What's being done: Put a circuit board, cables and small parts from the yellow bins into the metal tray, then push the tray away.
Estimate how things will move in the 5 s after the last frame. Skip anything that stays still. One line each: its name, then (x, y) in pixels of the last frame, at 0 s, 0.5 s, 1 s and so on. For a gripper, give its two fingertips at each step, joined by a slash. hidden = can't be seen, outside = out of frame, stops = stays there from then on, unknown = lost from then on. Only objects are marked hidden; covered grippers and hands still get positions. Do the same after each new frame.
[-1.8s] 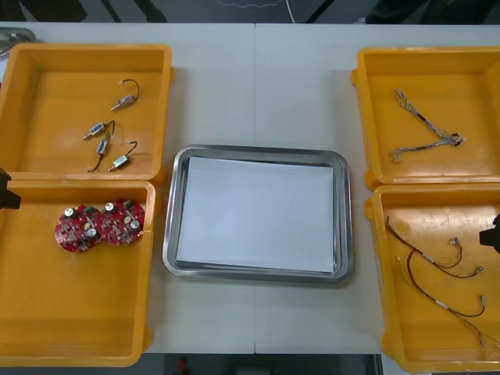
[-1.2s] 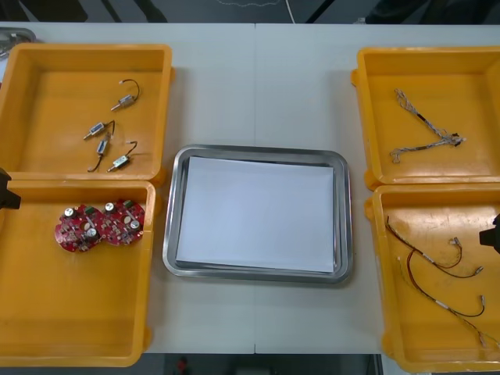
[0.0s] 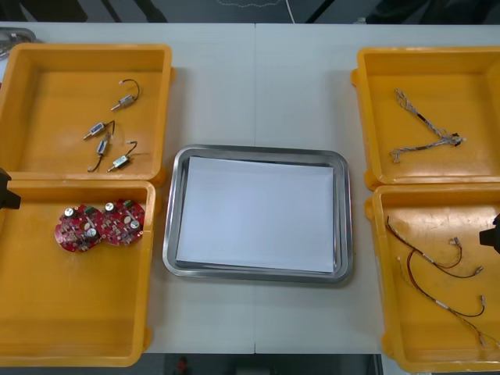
robot's left gripper: (15, 205)/outside (15, 205)/outside (15, 205)/outside (15, 205)/outside (15, 214)/outside (14, 219)/outside (31, 231)/(3, 224) (65, 239)/(45, 226) (88, 247)/(69, 233) (99, 242)/(86, 223) (98, 241)/(85, 223)
robot's right gripper: (481, 240)/outside (481, 240)/outside (481, 240)/outside (481, 240)/outside (487, 235)/outside (496, 259)/outside (493, 286)/outside (465, 303)/(489, 291) (460, 310)/(480, 296) (444, 315)/(462, 300) (452, 306)/(453, 306)

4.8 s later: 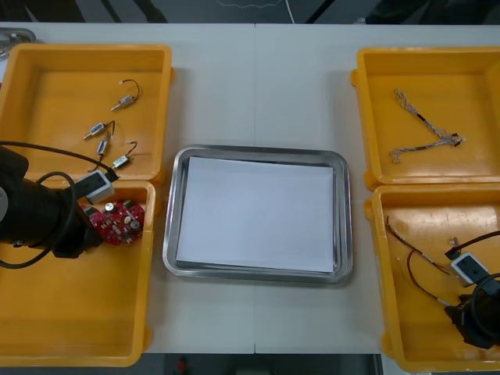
round red circuit board: (79, 229) (79, 228) (81, 227) (83, 227) (81, 227) (74, 223) (67, 220) (59, 216) (43, 207) (26, 198) (80, 202)
multicolored wire harness: (445, 299) (448, 296) (467, 291) (495, 262) (495, 227) (487, 224) (480, 221) (473, 218) stops
robot's left gripper: (100, 241)/(87, 222) (97, 241)/(84, 222) (104, 241)/(90, 223) (103, 240)/(93, 228) (100, 238)/(96, 233) (68, 233)/(64, 227) (65, 231)/(61, 224) (72, 227)/(69, 220) (32, 223)/(27, 217) (45, 202)/(39, 198) (93, 197)/(87, 193)
robot's right gripper: (447, 310)/(458, 301) (453, 306)/(453, 306) (476, 303)/(476, 303) outside outside (488, 227)/(488, 226) stops

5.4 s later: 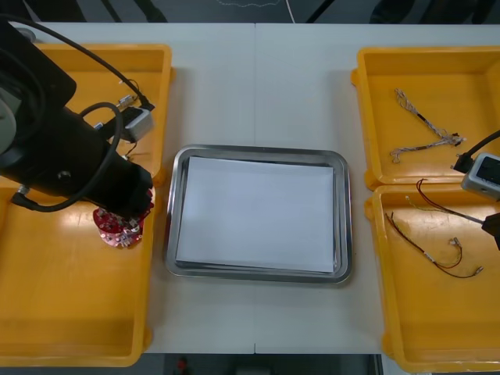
round red circuit board: (123, 205) (166, 220) (195, 233) (201, 235) (206, 238) stops
multicolored wire harness: (472, 216) (473, 215) (474, 215) (474, 215) (474, 215) (474, 215) (474, 215) (448, 204) (400, 199) (348, 196) (315, 207)
robot's left gripper: (146, 205)/(140, 202) (188, 221)/(181, 217) (218, 233)/(211, 231) (229, 233)/(221, 230) (226, 233)/(219, 231) (227, 237)/(220, 235) (235, 239)/(212, 232) (227, 225)/(202, 220) (188, 194)/(162, 195) (120, 166)/(94, 165) (87, 152)/(61, 153)
robot's right gripper: (485, 227)/(485, 226) (485, 226)/(485, 226) (486, 226)/(486, 225) (486, 225)/(487, 225) (486, 225)/(487, 225) (487, 225)/(487, 225) (487, 225)/(487, 225) (464, 214)/(464, 214) (407, 199)/(407, 198) (351, 194)/(351, 194) (309, 206)/(309, 206)

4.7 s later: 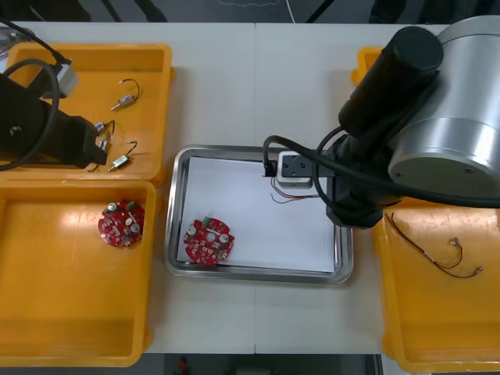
multicolored wire harness: (327, 195) (308, 215) (290, 234) (287, 243) stops
robot's left gripper: (102, 161)/(75, 161) (88, 146)/(63, 145) (99, 129)/(76, 127) (100, 116)/(78, 116) (97, 112)/(76, 107) (103, 126)/(83, 121) (100, 130)/(81, 124) (110, 132)/(92, 126) (107, 129)/(89, 124) (107, 132)/(89, 127) (101, 132)/(95, 130)
robot's right gripper: (331, 197)/(331, 196) (297, 217)/(297, 217) (287, 238)/(287, 238) (297, 249)/(297, 249) (291, 262)/(293, 248) (286, 262)/(290, 237) (310, 230)/(317, 204) (330, 171)/(345, 145) (386, 133)/(408, 115) (443, 117)/(470, 108) (454, 131)/(481, 125)

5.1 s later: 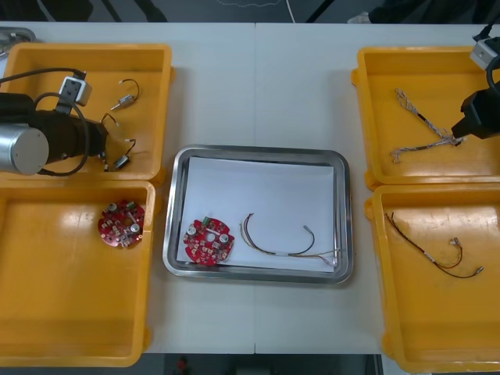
small silver solenoid with wire: (101, 130) (94, 126) (84, 122) (99, 128) (136, 144) (198, 166) (218, 184) (215, 190) (216, 195) stops
twisted gray-white cable: (426, 148) (426, 148) (426, 148) (426, 148) (426, 148) (426, 148) (426, 148) (424, 145) (423, 139) (438, 128) (455, 112)
robot's left gripper: (102, 132)/(96, 130) (97, 133)/(91, 131) (79, 122)/(72, 120) (84, 126)/(76, 122) (129, 149)/(120, 147) (191, 171)/(184, 167) (212, 188)/(204, 185) (211, 193)/(204, 190) (217, 196)/(200, 191) (219, 197)/(197, 190) (203, 168)/(178, 163)
robot's right gripper: (454, 136)/(480, 130) (454, 136)/(480, 132) (437, 136)/(463, 143) (425, 134)/(447, 149) (414, 137)/(433, 153) (403, 146)/(420, 163) (402, 146)/(416, 164) (406, 149)/(410, 154) (408, 150)/(409, 150) (421, 139)/(422, 139) (449, 128)/(449, 128)

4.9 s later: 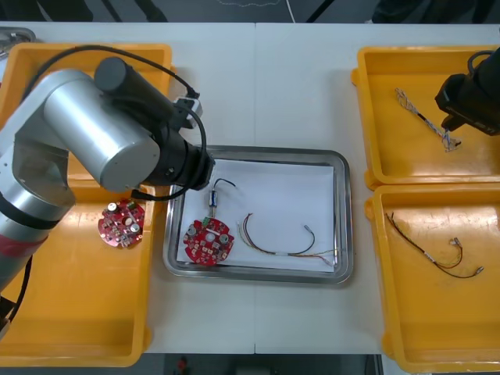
small silver solenoid with wire: hidden (102, 157) (102, 157) (102, 157) (102, 157) (102, 157) (102, 157) (102, 157) (100, 156) (98, 154) (94, 151)
twisted gray-white cable: (453, 117) (464, 91) (434, 63) (372, 95) (330, 148) (308, 173) (297, 182) hidden (291, 186) stops
robot's left gripper: (207, 175)/(183, 170) (178, 149)/(152, 146) (141, 134)/(115, 134) (122, 133)/(98, 129) (114, 132)/(90, 130) (106, 141)/(83, 141) (112, 142)/(90, 142) (115, 153)/(92, 152) (108, 159)/(91, 159) (103, 155)/(96, 155) (97, 146)/(89, 146)
robot's right gripper: (444, 129)/(445, 129) (458, 107)/(458, 107) (432, 74)/(432, 74) (373, 103)/(373, 103) (342, 168)/(343, 168) (311, 179)/(311, 179) (299, 190)/(299, 190) (304, 191)/(304, 187) (307, 208)/(305, 184) (299, 200)/(300, 175) (317, 164)/(327, 139)

